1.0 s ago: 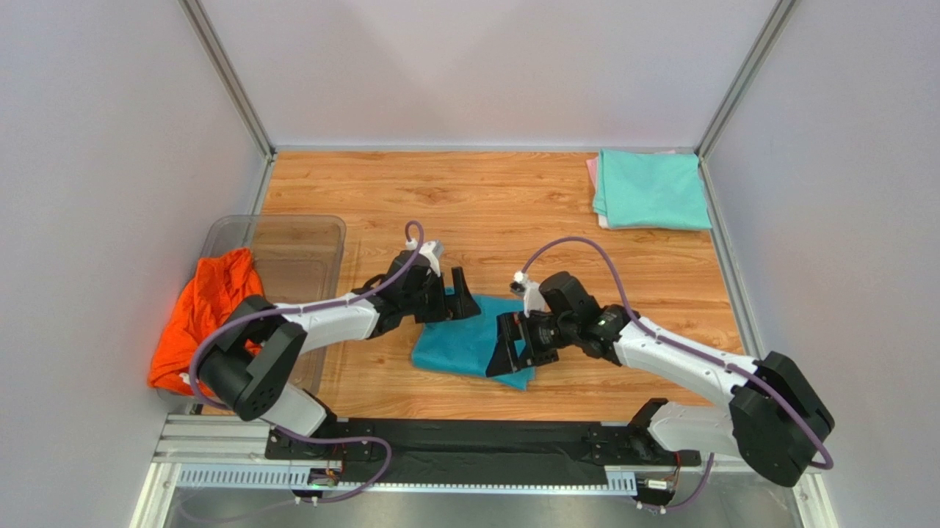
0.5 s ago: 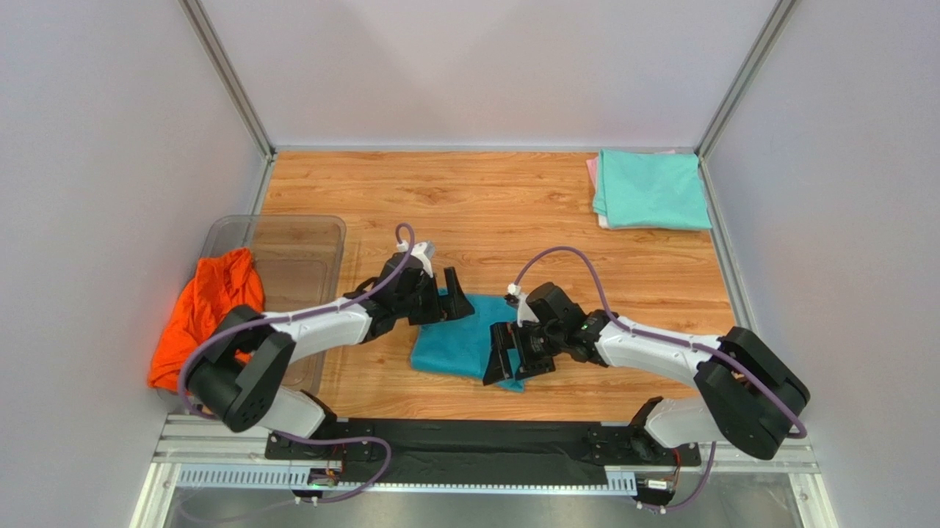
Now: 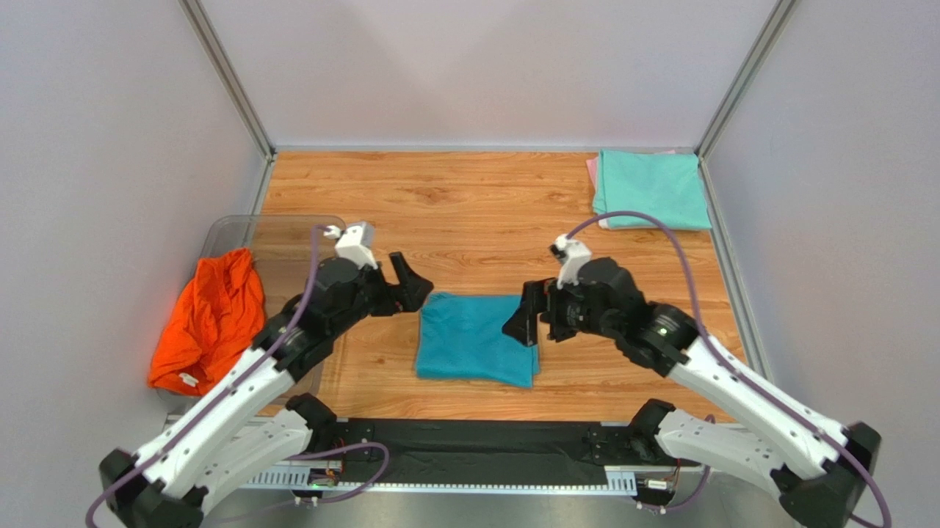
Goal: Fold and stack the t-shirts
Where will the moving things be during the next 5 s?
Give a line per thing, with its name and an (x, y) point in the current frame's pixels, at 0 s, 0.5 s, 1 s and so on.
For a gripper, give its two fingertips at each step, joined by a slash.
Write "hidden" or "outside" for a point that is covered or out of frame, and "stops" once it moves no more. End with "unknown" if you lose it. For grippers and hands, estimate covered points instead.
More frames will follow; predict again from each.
dark teal folded t-shirt: (474, 337) (474, 337) (474, 337) (479, 331) (493, 310) (538, 256) (591, 209) (618, 167) (628, 160) (623, 160) (608, 161)
robot's left gripper: (395, 287)/(431, 284) (352, 325)/(390, 317) (351, 326)/(388, 318) (351, 328)/(389, 320) (349, 330)/(386, 321) (338, 337)/(375, 324) (324, 342)/(358, 324) (316, 345)/(351, 325) stops
robot's right gripper: (504, 328)/(540, 318) (524, 324)/(566, 322) (513, 339)/(546, 340) (507, 332)/(524, 334) (509, 315)/(510, 314) (560, 237)/(561, 237) (611, 184)/(611, 184) (643, 141)/(644, 141) (656, 134)/(656, 134) (647, 136)/(647, 136) (624, 132)/(625, 132)

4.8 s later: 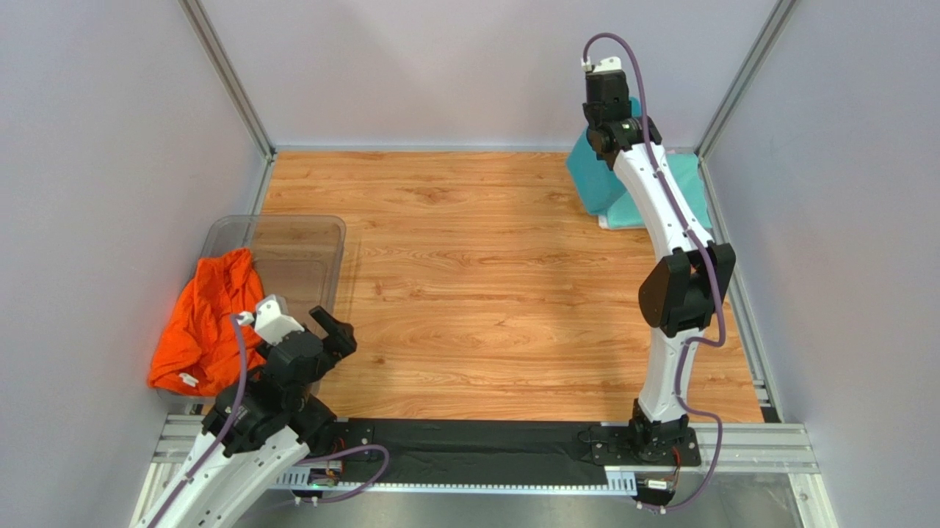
dark teal folded t-shirt: (607, 160) (609, 162) (627, 176) (635, 176) (644, 180) stops
robot's left gripper: (314, 346)/(349, 325) (314, 346)/(349, 325) (312, 347)/(348, 325) (310, 348)/(346, 326) (304, 345)/(340, 322) (296, 342)/(333, 318) (298, 340)/(336, 316) (299, 338)/(337, 315) (304, 338)/(344, 317) (332, 321)/(373, 308) (355, 323)/(394, 318)
robot's right gripper: (625, 134)/(625, 134) (633, 137)/(634, 137) (665, 148)/(665, 148) (685, 158)/(685, 158) (691, 176)/(694, 176) (681, 175)/(721, 181) (671, 152)/(710, 161) (651, 154)/(685, 165) (656, 145)/(690, 154) (657, 156)/(697, 173) (611, 281)/(654, 297)

